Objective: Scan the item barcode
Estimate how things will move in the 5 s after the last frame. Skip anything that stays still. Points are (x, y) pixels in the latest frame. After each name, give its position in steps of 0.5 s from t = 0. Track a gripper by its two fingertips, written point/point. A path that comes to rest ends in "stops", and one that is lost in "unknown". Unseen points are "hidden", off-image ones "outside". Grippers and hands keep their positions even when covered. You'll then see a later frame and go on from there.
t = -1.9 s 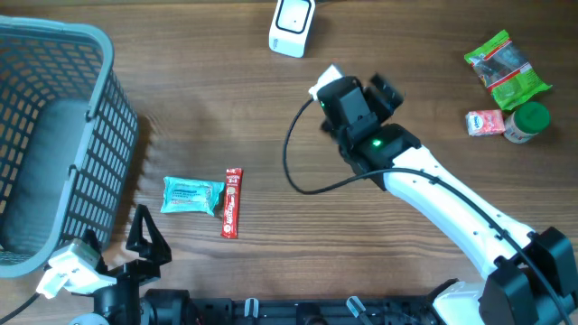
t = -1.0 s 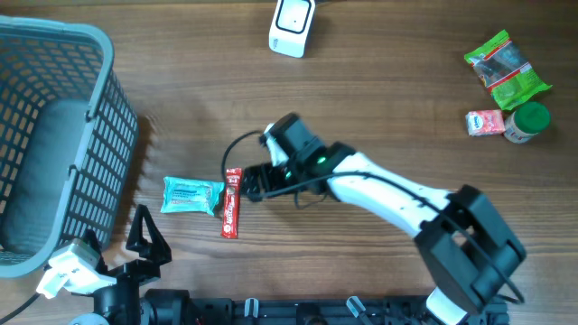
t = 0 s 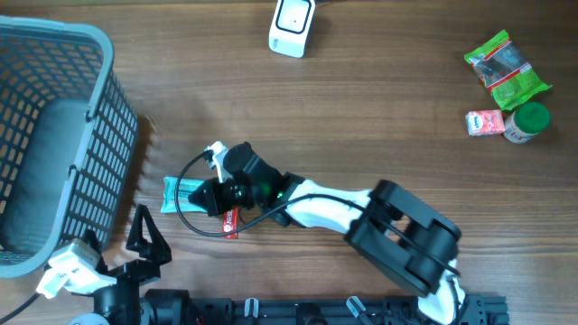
teal wipes packet: (192, 196) (205, 171) (217, 147) (245, 128) (254, 125) (254, 125) (249, 121) (269, 138) (269, 166) (268, 170) (272, 154)
robot's right gripper: (190, 201)/(190, 201) (184, 212)/(184, 212) (198, 181)/(199, 181) (253, 147)/(253, 147) (250, 136)/(283, 118) (245, 138)/(268, 106) (250, 130)/(264, 111) (277, 146)/(279, 145) (266, 172)/(270, 174) (264, 175)/(267, 181) (262, 166)/(265, 173)

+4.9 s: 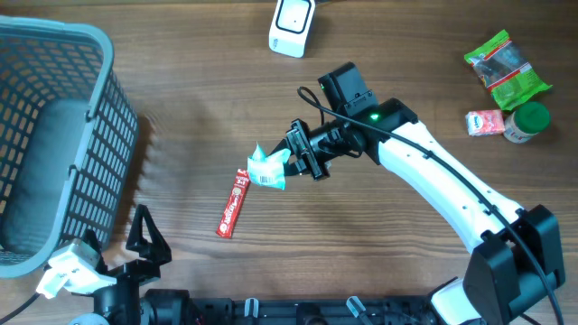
teal wipes packet: (268, 168) (287, 98) (287, 44) hidden (287, 13) hidden hidden (461, 87) stops
robot's right gripper: (261, 168)/(264, 175) (287, 101)/(290, 106) (297, 27)/(302, 29) outside outside outside (479, 65)/(486, 66) (442, 71)/(484, 80) (306, 106)/(344, 109) (232, 220)/(274, 222) (217, 196)/(258, 196)

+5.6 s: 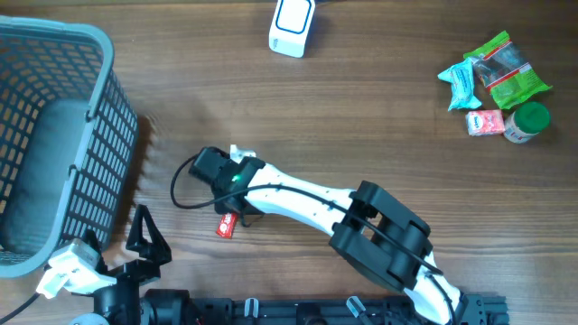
red coffee stick sachet: (235, 203) (231, 204) (226, 205) (222, 204) (223, 194) (233, 185) (255, 165) (249, 165) (241, 135) (258, 76) (264, 45)
robot's right gripper: (228, 204)/(247, 204) (241, 220)/(242, 221) (231, 220)/(232, 220) (224, 209)/(224, 209) (226, 197)/(227, 197) (232, 188)/(232, 188) (255, 167)/(255, 167) (255, 166)/(255, 167) (240, 136)/(241, 137) (262, 81)/(262, 81) (273, 19)/(273, 19)

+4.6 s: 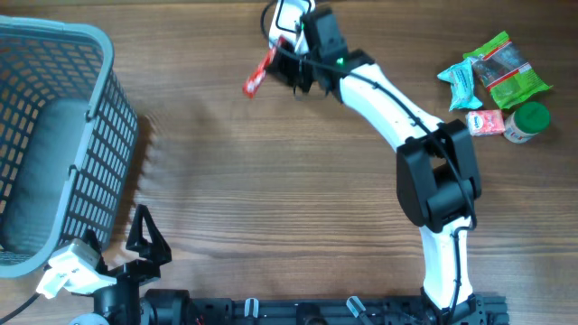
red coffee stick sachet: (263, 68) (264, 41) (271, 30) (319, 65) (447, 93) (483, 107) (488, 104) stops
robot's right gripper: (265, 65)/(266, 66) (273, 19)/(274, 19) (273, 27)/(273, 27) (333, 54)/(334, 55) (464, 89)/(464, 89) (482, 101)/(516, 125) (483, 36)/(532, 67) (557, 94)/outside outside (492, 176)/(565, 167) (441, 160)/(498, 153)

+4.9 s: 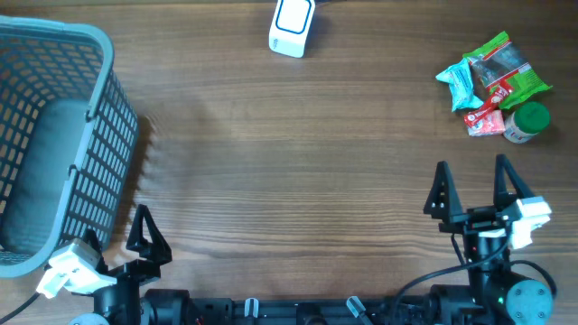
robot's left gripper: (95, 227)/(142, 206) (95, 227)/(142, 206) (95, 227)/(142, 206) (95, 227)/(142, 206) (95, 227)/(142, 206) (95, 227)/(142, 206) (97, 226)/(144, 205) (126, 175)/(169, 162) (145, 176)/(189, 167) (148, 174)/(195, 169) (154, 172)/(201, 171)
robot's right gripper: (443, 161)/(499, 154) (418, 162)/(472, 154) (409, 169)/(458, 162) stops

